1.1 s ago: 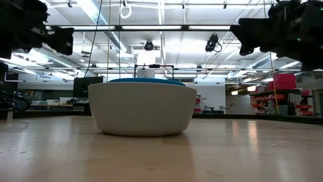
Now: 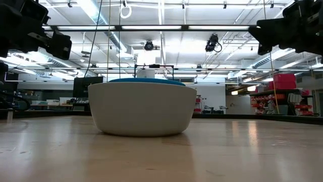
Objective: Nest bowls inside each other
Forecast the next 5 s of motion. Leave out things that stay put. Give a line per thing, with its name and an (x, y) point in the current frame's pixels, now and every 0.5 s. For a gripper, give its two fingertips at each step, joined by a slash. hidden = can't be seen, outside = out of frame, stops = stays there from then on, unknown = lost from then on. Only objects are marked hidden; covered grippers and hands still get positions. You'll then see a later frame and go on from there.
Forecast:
robot's left gripper: (69, 39)/(42, 27) (61, 35)/(29, 21) (63, 35)/(33, 20) (73, 36)/(50, 22) (89, 38)/(81, 26) (83, 43)/(67, 31) (82, 48)/(65, 38) (82, 43)/(66, 35) stops
robot's right gripper: (255, 24)/(247, 30) (258, 31)/(251, 37) (278, 25)/(266, 32) (278, 24)/(266, 30) (281, 26)/(268, 33) (282, 27)/(268, 34) (282, 30)/(268, 36) (281, 38)/(267, 45) stops

